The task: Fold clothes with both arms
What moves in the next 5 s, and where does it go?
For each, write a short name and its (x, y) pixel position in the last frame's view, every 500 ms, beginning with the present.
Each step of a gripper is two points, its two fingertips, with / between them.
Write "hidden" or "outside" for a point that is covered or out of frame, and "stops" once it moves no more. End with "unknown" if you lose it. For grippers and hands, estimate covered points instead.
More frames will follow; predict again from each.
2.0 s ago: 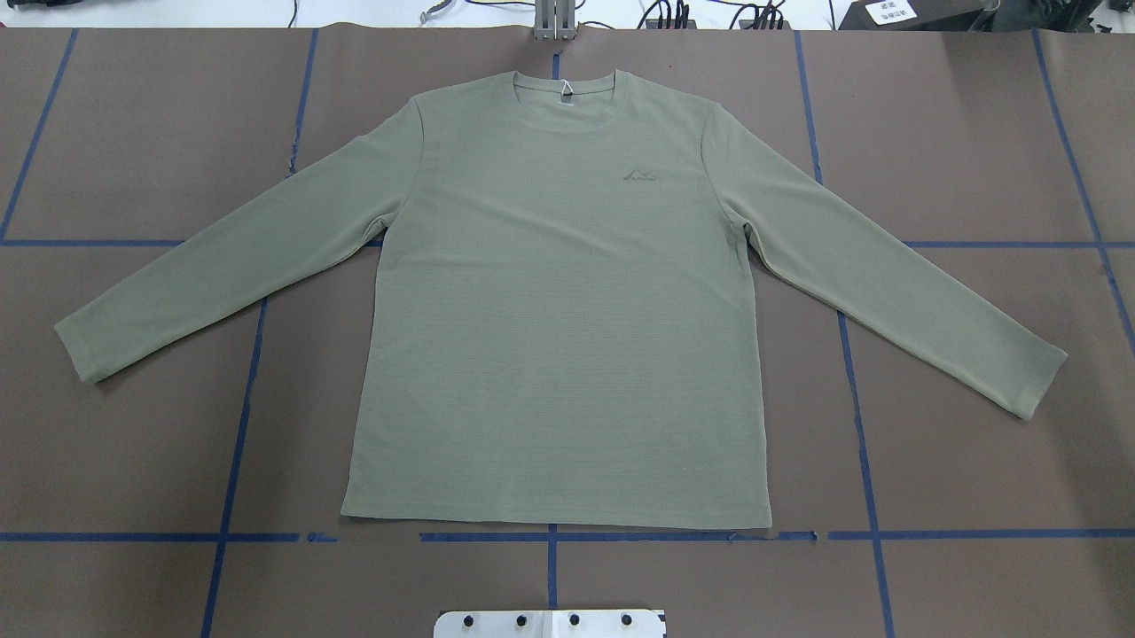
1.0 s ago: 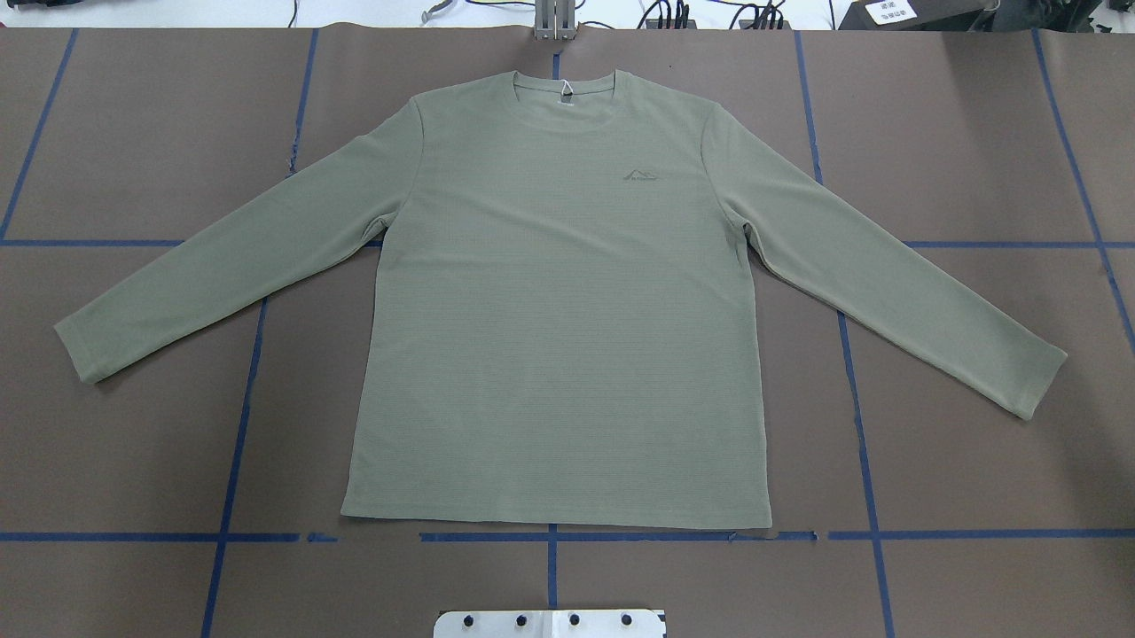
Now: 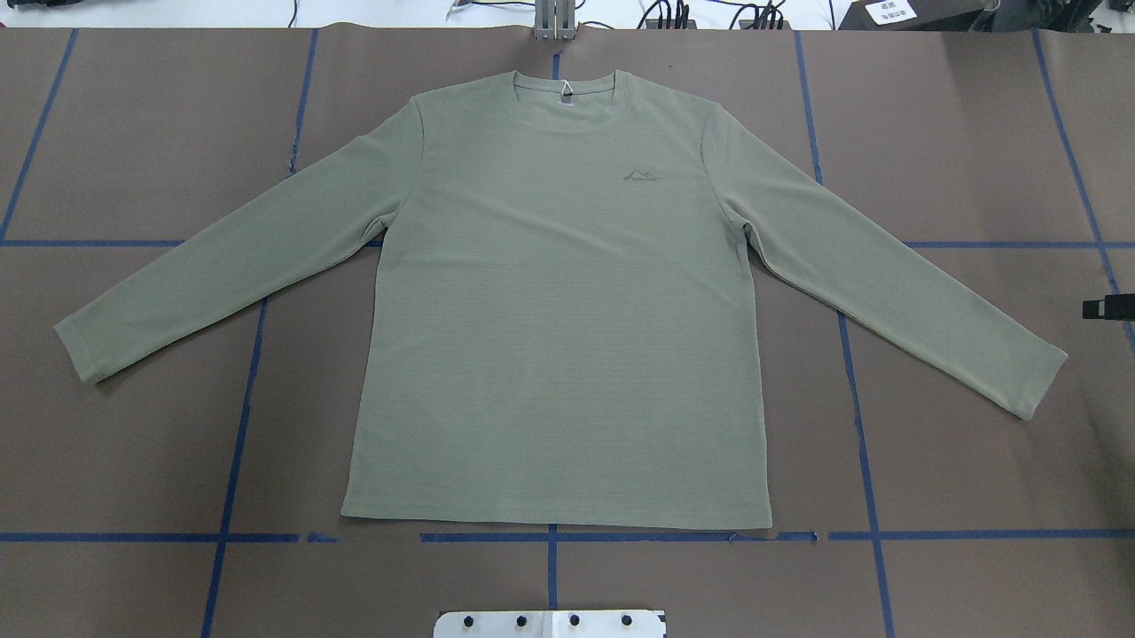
sage green long-sleeve shirt: (560, 298) (560, 298) (560, 298) (560, 298) (560, 298) (560, 298) (560, 298) (554, 298) (544, 298) (534, 298) (527, 299)
robot's right gripper: (1083, 311)/outside (1051, 347)/(1093, 348) (1034, 348)/(1071, 349) (1028, 346)/(1061, 346) (1033, 348)/(1066, 348) (1037, 351)/(1063, 350) (1046, 350)/(1048, 350) (1028, 328)/(1029, 328) (949, 245)/(951, 245) (791, 141)/(794, 141) (599, 84)/(602, 84)

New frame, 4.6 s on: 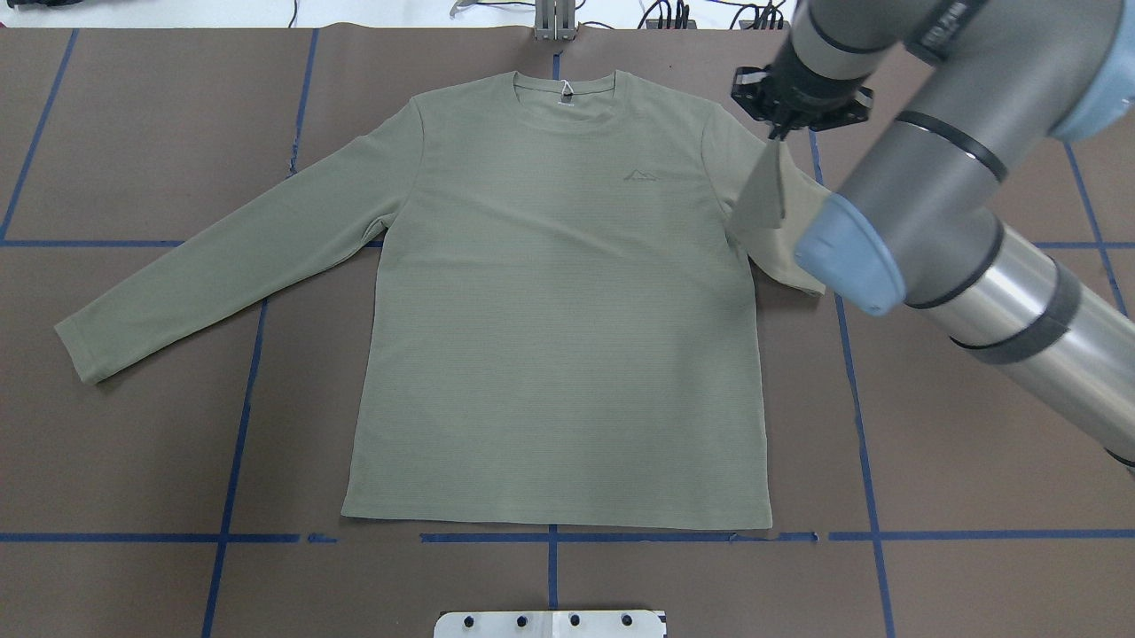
robot's left gripper: outside outside outside outside outside outside outside/(7, 233) (16, 319)/(65, 364) (35, 354)/(81, 400) (68, 349)/(107, 389) (87, 349)/(117, 380)
robot's right gripper: (762, 126)/(764, 127) (569, 88)/(571, 88) (461, 149)/(463, 150) (423, 139)/(425, 140) (374, 115)/(420, 130) (422, 64)/(494, 89) (650, 39)/(729, 48) (895, 112)/(973, 100) (930, 131)/(1008, 116) stops

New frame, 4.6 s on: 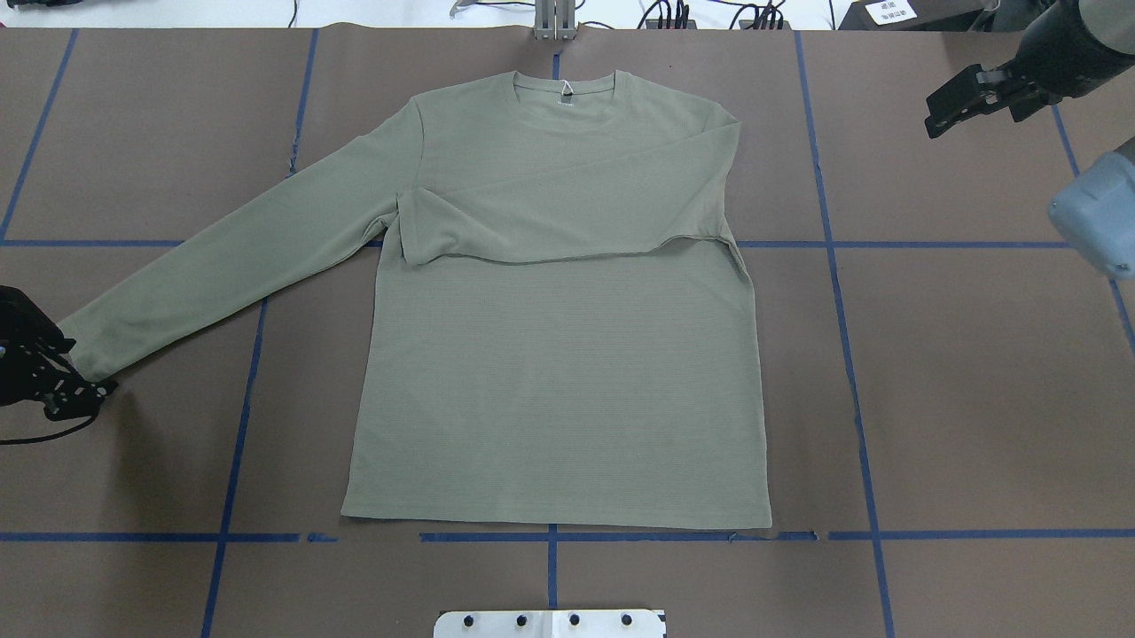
sage green long-sleeve shirt: (516, 303) (516, 303) (519, 303) (531, 303) (543, 303) (553, 304) stops
robot's left gripper: (73, 347)/(112, 387) (90, 351)/(115, 377) (95, 361)/(100, 365) (125, 288)/(127, 290) (275, 162)/(277, 163) (471, 88)/(473, 88) (637, 140)/(639, 141) (661, 200)/(688, 210) (623, 203)/(689, 227) (454, 157)/(513, 191) (300, 145)/(347, 192)
robot's right gripper: (930, 130)/(1008, 115) (931, 131)/(1009, 115) (932, 131)/(1010, 116) (933, 133)/(1011, 118) (936, 136)/(1014, 121) (936, 137)/(1015, 123) (939, 139)/(1017, 125) (940, 141)/(1019, 127) (907, 147)/(984, 131) (770, 158)/(847, 152) (625, 160)/(694, 154)

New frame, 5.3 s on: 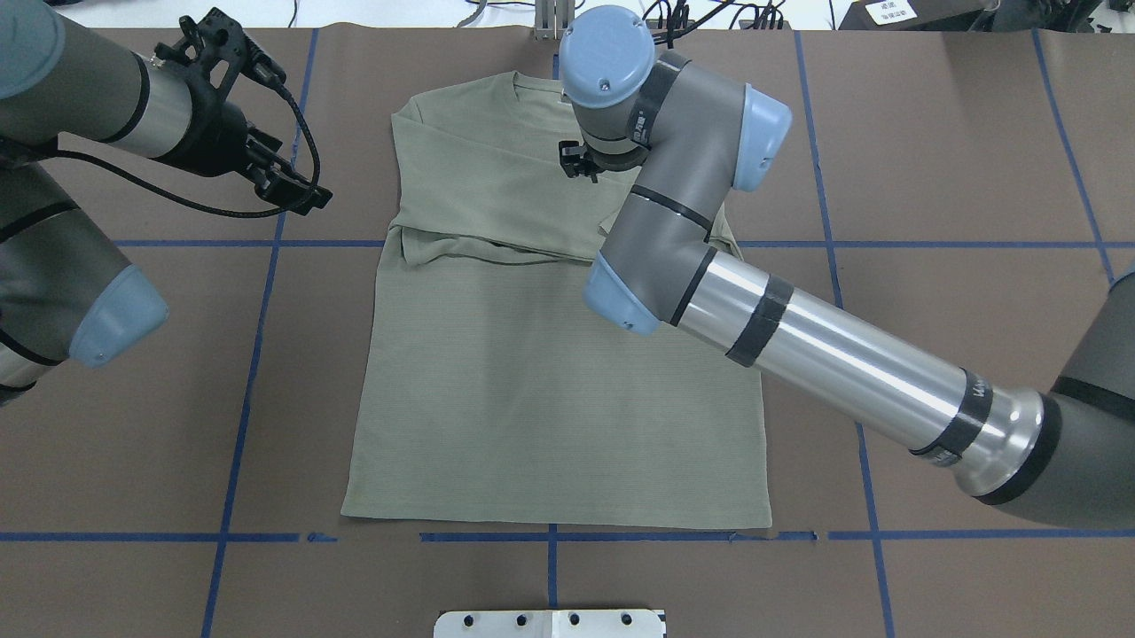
robot's left gripper: (281, 150)/(326, 198) (277, 154)/(323, 201) (276, 156)/(323, 202) (276, 156)/(322, 202) (276, 157)/(323, 203) (279, 159)/(326, 203) (286, 156)/(335, 198) (287, 155)/(336, 197) (290, 159)/(344, 194) (306, 247)/(369, 265) (331, 385)/(394, 385)
robot's right gripper: (593, 177)/(649, 170) (577, 210)/(619, 203) (587, 225)/(617, 217) (597, 225)/(621, 218) (611, 221)/(616, 219) (639, 210)/(639, 210) (703, 198)/(703, 198) (718, 196)/(718, 196) (677, 198)/(716, 186) (704, 282)/(771, 282) (728, 409)/(795, 425)

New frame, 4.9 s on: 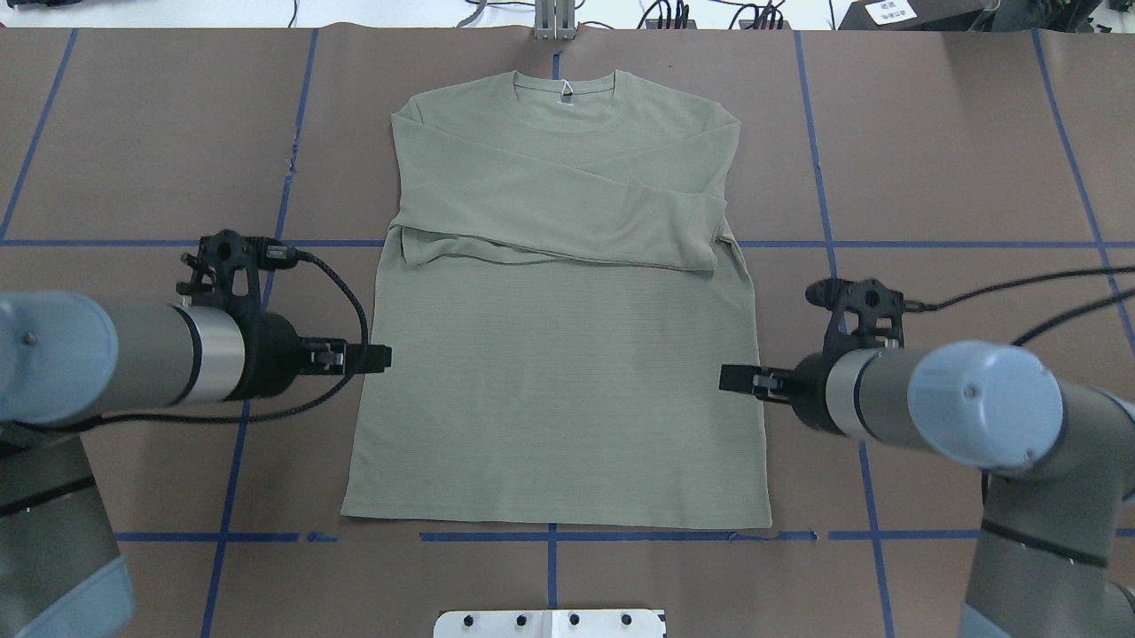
robot's left gripper: (324, 349)/(388, 355) (348, 454)/(390, 447) (345, 485)/(386, 477) (342, 498)/(384, 491) (346, 504)/(383, 499) (357, 504)/(373, 502) (369, 498)/(371, 498) (379, 470)/(381, 470) (378, 454)/(380, 454) stops
robot's right gripper: (728, 381)/(796, 393) (728, 443)/(794, 463) (729, 445)/(794, 465) (728, 447)/(794, 467) (727, 450)/(793, 470) (725, 456)/(791, 474) (728, 458)/(791, 478) (748, 462)/(794, 488) (741, 483)/(791, 512) (743, 502)/(789, 527) (748, 512)/(777, 527)

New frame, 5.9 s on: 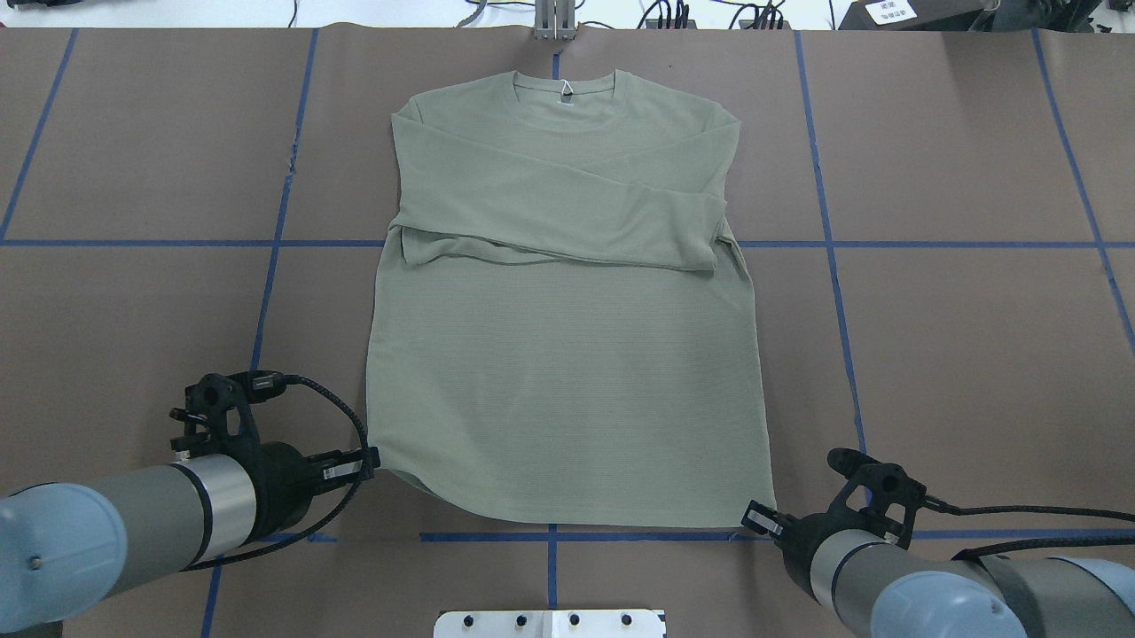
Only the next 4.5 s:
sage green long-sleeve shirt: (566, 307) (558, 369) (556, 359) (558, 318) (558, 299) stops
robot's left gripper: (373, 456)/(374, 455) (284, 518)/(286, 518) (316, 437)/(318, 437) (333, 229)/(335, 230) (366, 181)/(368, 181) (384, 174)/(386, 175) (375, 175)/(395, 178) (326, 202)/(383, 218) (309, 303)/(364, 314) (338, 374)/(379, 374)
robot's right gripper: (768, 518)/(769, 519) (837, 553)/(839, 554) (838, 469)/(840, 469) (780, 280)/(781, 281) (756, 186)/(757, 187) (732, 171)/(733, 171) (720, 185)/(730, 187) (697, 183)/(754, 194) stops

